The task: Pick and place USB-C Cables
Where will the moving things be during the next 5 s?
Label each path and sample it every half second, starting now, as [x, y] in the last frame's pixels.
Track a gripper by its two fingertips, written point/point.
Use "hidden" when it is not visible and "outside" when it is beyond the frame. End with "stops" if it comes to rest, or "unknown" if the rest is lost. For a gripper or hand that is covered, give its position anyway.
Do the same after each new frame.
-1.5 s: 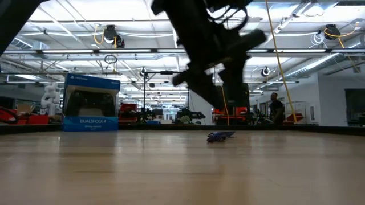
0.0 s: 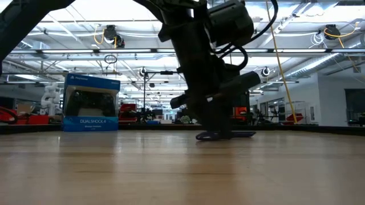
coiled purple USB-C cable: [225, 136] [218, 129] [206, 50] hidden hidden hidden hidden hidden hidden hidden hidden
robot's left gripper: [218, 138]/[227, 139] [215, 136]/[217, 136] [203, 61]/[204, 59] outside outside outside outside outside outside outside outside

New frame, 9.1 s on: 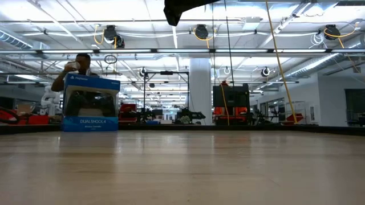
robot's left gripper: outside outside outside outside outside [173, 23]/[172, 22] [158, 36]/[158, 35] [152, 46]/[152, 45] [138, 52]/[138, 52] [114, 62]/[114, 62] [111, 63]/[111, 63]
robot's right gripper: outside outside outside outside outside [329, 3]/[329, 3] [316, 38]/[316, 38] [307, 47]/[307, 47] [306, 47]/[306, 47] [303, 49]/[303, 49] [298, 44]/[298, 44]

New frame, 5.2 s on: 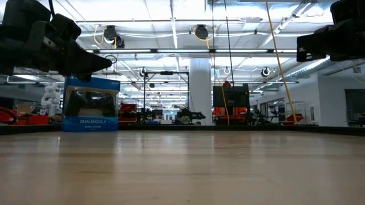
robot's left gripper: [111, 63]/[111, 63] [111, 63]/[111, 62] [111, 62]/[111, 62] [111, 62]/[111, 62] [113, 64]/[112, 63] [108, 77]/[108, 77] [97, 55]/[97, 55] [88, 52]/[88, 52] [84, 52]/[84, 52] stops
robot's right gripper: [299, 42]/[299, 42] [296, 41]/[296, 41] [288, 47]/[288, 47] [284, 52]/[284, 52] [284, 49]/[284, 49] [284, 46]/[284, 46] stops

